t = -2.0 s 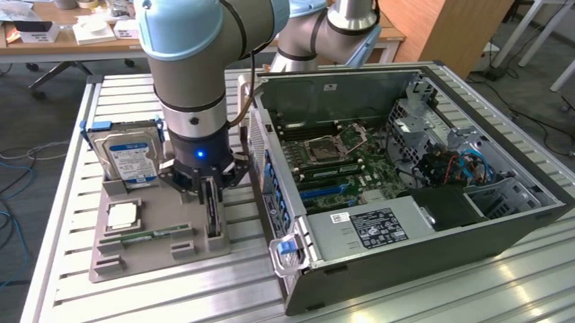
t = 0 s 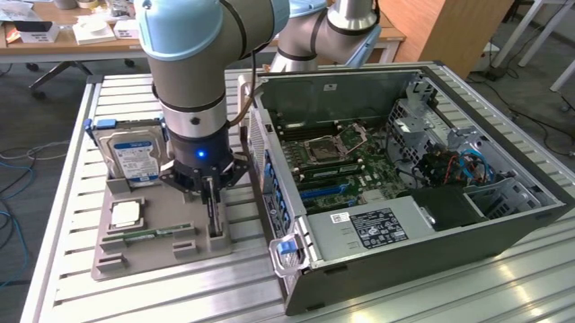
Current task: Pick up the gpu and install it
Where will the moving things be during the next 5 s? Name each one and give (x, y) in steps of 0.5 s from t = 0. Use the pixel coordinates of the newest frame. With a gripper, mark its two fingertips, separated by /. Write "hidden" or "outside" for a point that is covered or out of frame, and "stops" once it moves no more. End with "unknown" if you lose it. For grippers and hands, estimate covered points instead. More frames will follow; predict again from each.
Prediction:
graphics card: (211, 196) (211, 196) (211, 195) (211, 193) (210, 188) (209, 180) (208, 171) (206, 162) (205, 154) (205, 149) (204, 144)
black two-finger gripper: (206, 204)/(217, 202) (206, 204)/(217, 202) (205, 202)/(217, 200) (205, 199)/(217, 197) (203, 194)/(216, 192) (202, 186)/(215, 185) (201, 177)/(214, 175) (199, 168)/(213, 166) (198, 160)/(213, 159) (198, 156)/(212, 154) (197, 151)/(212, 149)

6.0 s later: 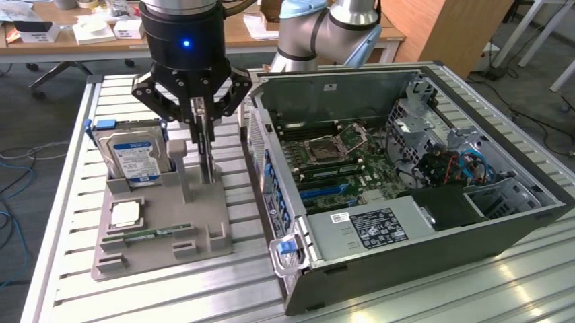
graphics card: (203, 134) (203, 134) (203, 134) (202, 128) (201, 121) (199, 111) (198, 102) (198, 98) (199, 98) (212, 97) (225, 96)
black two-finger gripper: (196, 141)/(211, 139) (196, 141)/(211, 139) (196, 141)/(211, 139) (195, 136)/(211, 134) (194, 129)/(210, 127) (192, 120)/(208, 118) (191, 112)/(208, 110) (191, 108)/(208, 107) (192, 108)/(209, 107) (204, 107)/(221, 106) (216, 106)/(233, 105)

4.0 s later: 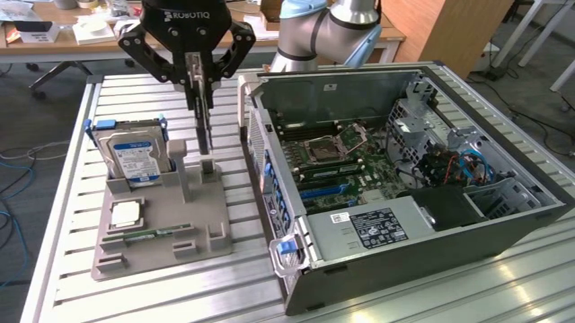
graphics card: (199, 98) (212, 97) (225, 96) (237, 95) (250, 94) (264, 93) (278, 92) (292, 91) (307, 89) (321, 89) (332, 88)
black two-finger gripper: (192, 108)/(209, 107) (204, 107)/(221, 106) (216, 106)/(233, 105) (228, 105)/(245, 104) (241, 104)/(257, 103) (255, 103)/(271, 102) (269, 102)/(285, 101) (285, 100)/(300, 100) (300, 99)/(315, 98) (314, 99)/(329, 98) (327, 97)/(340, 97)

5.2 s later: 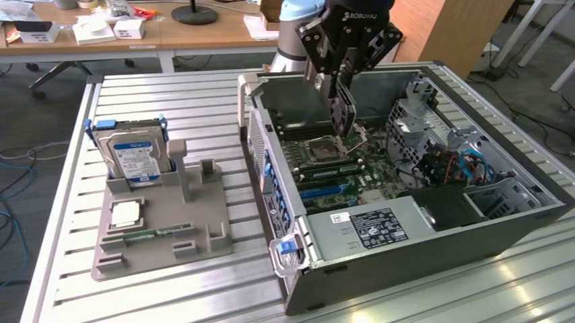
graphics card: (337, 87) (342, 86) (346, 86) (350, 86) (353, 85) (353, 85) (354, 85) (356, 85) (359, 85) (363, 84) (371, 84)
black two-finger gripper: (332, 97)/(345, 96) (337, 96)/(351, 95) (342, 96)/(355, 95) (346, 95)/(359, 94) (349, 95)/(361, 94) (350, 95)/(362, 94) (351, 95)/(363, 94) (352, 95)/(365, 94) (356, 95)/(369, 94) (360, 94)/(373, 93) (368, 94)/(380, 93)

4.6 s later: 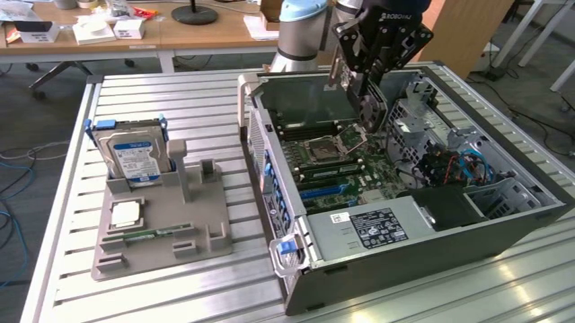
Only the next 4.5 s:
graphics card: (364, 84) (372, 84) (381, 83) (391, 82) (401, 82) (410, 81) (417, 79) (423, 78) stops
black two-finger gripper: (361, 94)/(374, 93) (369, 94)/(382, 93) (379, 93)/(391, 92) (389, 92)/(401, 91) (399, 92)/(411, 91) (408, 92)/(420, 91) (416, 91)/(427, 90) (422, 90)/(433, 89) stops

